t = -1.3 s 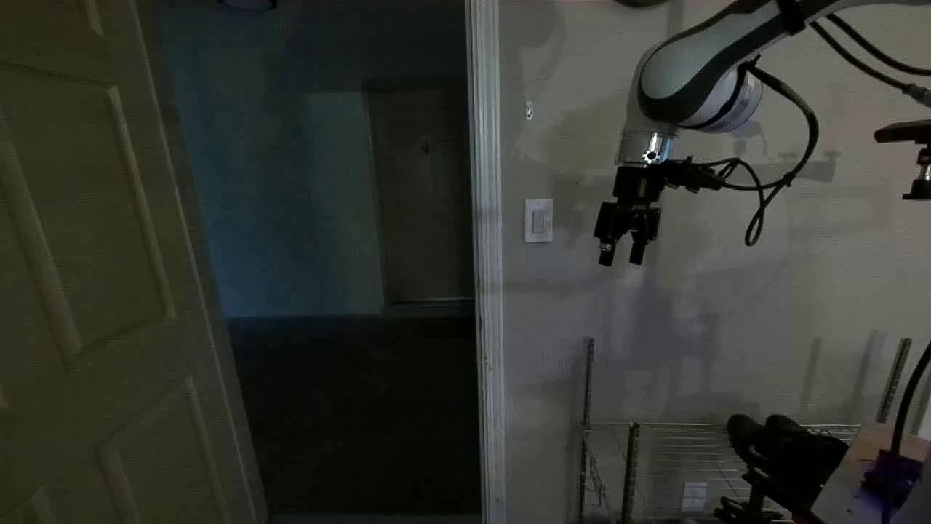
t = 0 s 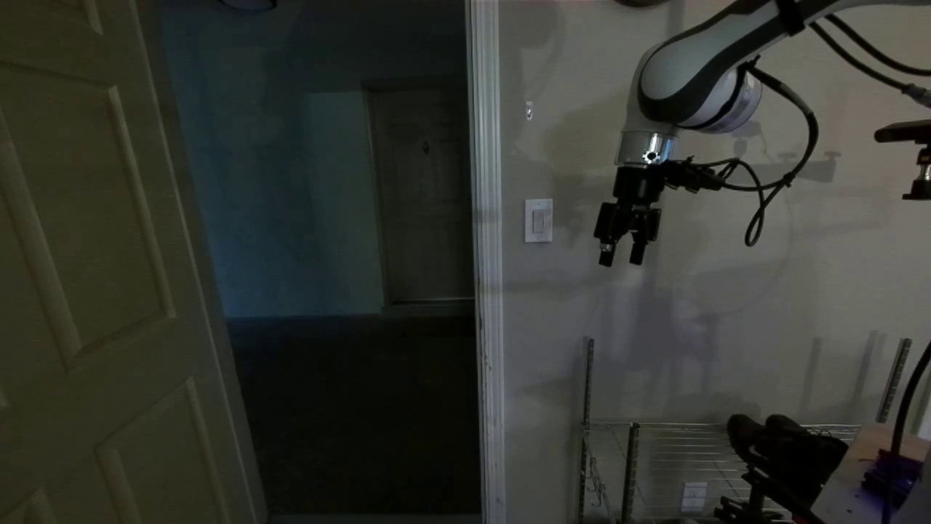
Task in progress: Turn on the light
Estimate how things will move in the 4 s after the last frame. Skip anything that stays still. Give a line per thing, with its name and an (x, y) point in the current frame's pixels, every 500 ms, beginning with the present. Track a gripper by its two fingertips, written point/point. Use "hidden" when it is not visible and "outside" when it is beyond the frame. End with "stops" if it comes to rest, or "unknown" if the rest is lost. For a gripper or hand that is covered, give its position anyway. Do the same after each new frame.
black robot gripper: (605, 263)/(636, 262) (589, 277)/(616, 274) (566, 277)/(578, 274) (548, 260)/(553, 260) (539, 244)/(542, 245) (539, 232)/(542, 234) (539, 225)/(541, 226) (537, 219)/(540, 220) (535, 213)/(538, 214)

